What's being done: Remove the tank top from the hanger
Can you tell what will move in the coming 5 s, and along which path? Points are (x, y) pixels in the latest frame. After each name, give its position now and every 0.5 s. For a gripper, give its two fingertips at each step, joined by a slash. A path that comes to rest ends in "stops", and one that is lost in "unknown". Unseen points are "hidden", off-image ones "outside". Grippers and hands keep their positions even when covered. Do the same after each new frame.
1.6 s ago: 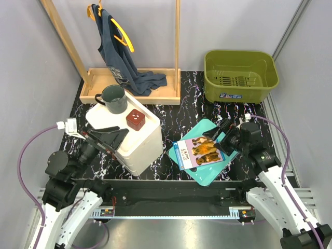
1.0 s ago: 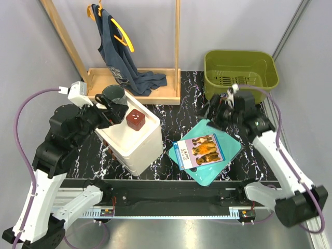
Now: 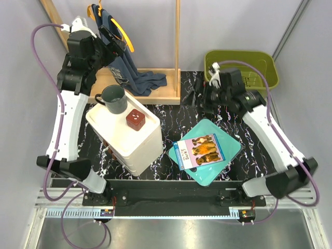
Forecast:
navy blue tank top: (126, 63) (127, 63) (127, 63) (129, 62) (134, 63) (143, 65) (154, 71) (160, 76) (162, 80) (163, 83) (165, 84)
yellow-orange plastic hanger: (110, 26) (108, 25) (107, 24) (109, 24) (123, 28) (140, 41) (153, 59) (159, 70) (159, 75) (159, 79) (159, 81)
robot's left gripper: (109, 54)/(123, 43) (117, 35)/(126, 26) (120, 28)/(122, 26) (123, 26)/(124, 26) (132, 31)/(132, 30) (147, 51)/(147, 51) (154, 74)/(154, 74) (157, 86)/(158, 86) (157, 90)/(158, 90) (158, 92)/(158, 92) (158, 97)/(158, 97)
robot's right gripper: (183, 104)/(197, 109) (195, 122)/(210, 125) (198, 125)/(213, 128) (199, 125)/(214, 129) (200, 124)/(216, 127) (200, 124)/(216, 127) (197, 105)/(213, 105) (181, 64)/(194, 63) (171, 63)/(181, 62) (170, 63)/(173, 63) (181, 55)/(181, 55)

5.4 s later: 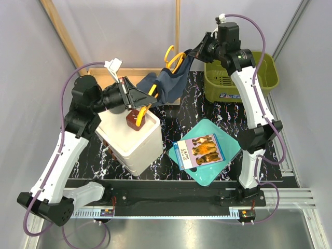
navy blue tank top: (167, 84) (166, 84) (160, 82) (154, 86) (156, 87) (157, 89) (158, 90) (159, 92) (156, 93) (155, 92) (156, 88)
yellow-orange plastic hanger: (159, 82) (155, 75) (148, 61) (144, 56) (151, 58) (148, 62) (151, 63) (154, 65) (142, 66) (139, 65) (149, 60)
robot's left gripper: (156, 99)/(157, 99) (153, 94)/(153, 94) (148, 76)/(148, 76) (150, 65)/(150, 65) (160, 67)/(161, 66) (158, 69)/(159, 69) (161, 71)/(161, 71) (164, 74)/(164, 73) (161, 75)/(161, 74) (161, 77)/(161, 75) (156, 80)/(161, 74)
robot's right gripper: (190, 54)/(190, 54) (188, 59)/(188, 59) (176, 67)/(184, 72) (172, 79)/(187, 80) (161, 91)/(175, 85) (163, 96)/(174, 89) (161, 97)/(169, 89) (155, 98)/(163, 91) (155, 93)/(157, 92) (156, 92)/(158, 91) (163, 87)/(166, 86)

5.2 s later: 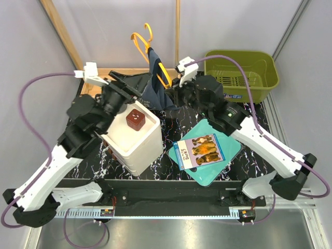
navy blue tank top: (157, 87) (152, 89) (153, 93) (155, 96) stops
yellow-orange plastic hanger: (153, 58) (148, 72) (147, 82) (148, 87) (148, 88) (148, 84) (146, 78) (144, 80) (143, 88) (144, 90) (145, 93)
robot's left gripper: (143, 78)/(150, 73) (117, 50)/(127, 47) (140, 54)/(148, 52) (143, 56)/(150, 53) (147, 56)/(152, 53) (157, 52)/(158, 51) (152, 49)/(153, 49) (152, 51)/(154, 50) (150, 58)/(151, 57) (152, 59)/(153, 59) (155, 64)/(156, 63)
robot's right gripper: (166, 90)/(169, 88) (168, 100)/(170, 98) (170, 112)/(171, 110) (171, 113)/(172, 111) (170, 114)/(172, 112) (176, 110)/(178, 108) (172, 97)/(188, 92) (160, 93)/(170, 87) (159, 93)/(166, 88) (158, 91)/(162, 88) (159, 90)/(159, 90)

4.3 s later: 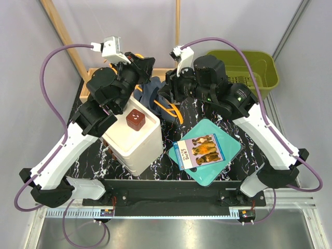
navy blue tank top: (155, 98) (156, 98) (156, 98) (161, 92) (166, 84) (179, 83) (199, 88) (218, 92) (221, 101) stops
yellow-orange plastic hanger: (144, 89) (144, 92) (145, 94) (133, 92) (117, 87) (112, 87) (115, 90) (118, 93) (122, 94) (127, 94) (131, 95)
robot's left gripper: (151, 59)/(153, 58) (154, 62)/(156, 62) (153, 64)/(154, 64) (136, 51)/(138, 51) (116, 45)/(117, 45) (89, 54)/(91, 53) (102, 56)/(103, 56) (111, 57)/(113, 57) (114, 57)/(116, 57) (129, 60)/(130, 60) (135, 60)/(136, 60)
robot's right gripper: (158, 92)/(164, 88) (158, 90)/(160, 89) (159, 90)/(159, 90) (186, 106)/(186, 106) (187, 83)/(187, 83) (209, 4)/(209, 4) outside outside (234, 38)/(245, 42) (221, 84)/(237, 90) (213, 114)/(229, 120)

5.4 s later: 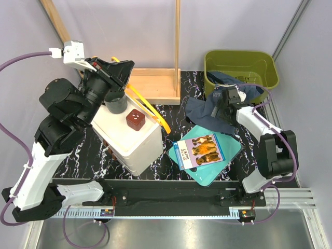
navy blue tank top: (220, 103) (222, 100) (223, 97) (226, 88) (236, 59) (236, 72) (234, 77) stops
yellow-orange plastic hanger: (135, 95) (132, 96) (129, 96) (128, 97) (131, 98) (133, 98) (142, 98) (158, 98) (175, 100) (182, 101) (185, 100)
robot's left gripper: (131, 61)/(132, 61) (130, 64)/(132, 64) (129, 64)/(130, 64) (120, 63)/(121, 63) (126, 64)/(127, 64) (131, 65)/(132, 65) (141, 64)/(142, 64) (148, 61)/(149, 61) (167, 61)/(168, 60) (181, 63)/(182, 63) (180, 61)/(181, 61)
robot's right gripper: (216, 117)/(231, 124) (219, 126)/(227, 131) (226, 119)/(226, 119) (235, 56)/(235, 56) outside (248, 43)/(250, 45) (233, 53)/(246, 62) (204, 104)/(218, 106) (198, 118)/(201, 116) (197, 123)/(197, 122) (199, 130)/(198, 130)

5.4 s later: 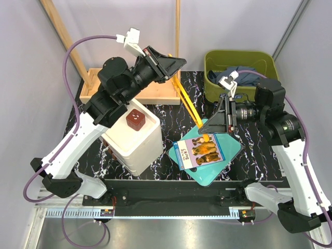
yellow-orange plastic hanger: (187, 100) (194, 102) (191, 95) (172, 66) (164, 28) (165, 18) (165, 21) (168, 25) stops
robot's left gripper: (183, 60)/(184, 60) (182, 61)/(185, 60) (147, 68)/(157, 66) (113, 83)/(121, 81) (104, 88)/(113, 86) (107, 85)/(116, 82) (111, 85)/(121, 83) (112, 86)/(122, 84) (124, 87)/(134, 86) (133, 130)/(141, 134) (144, 157)/(137, 168)
robot's right gripper: (199, 131)/(199, 130) (198, 130)/(198, 130) (193, 119)/(193, 119) (169, 96)/(169, 96) (154, 42)/(154, 42) (154, 28)/(154, 28) (152, 37)/(152, 37) (152, 39)/(160, 52) (180, 68)/(197, 74) (196, 125)/(212, 127) (188, 143)/(191, 145)

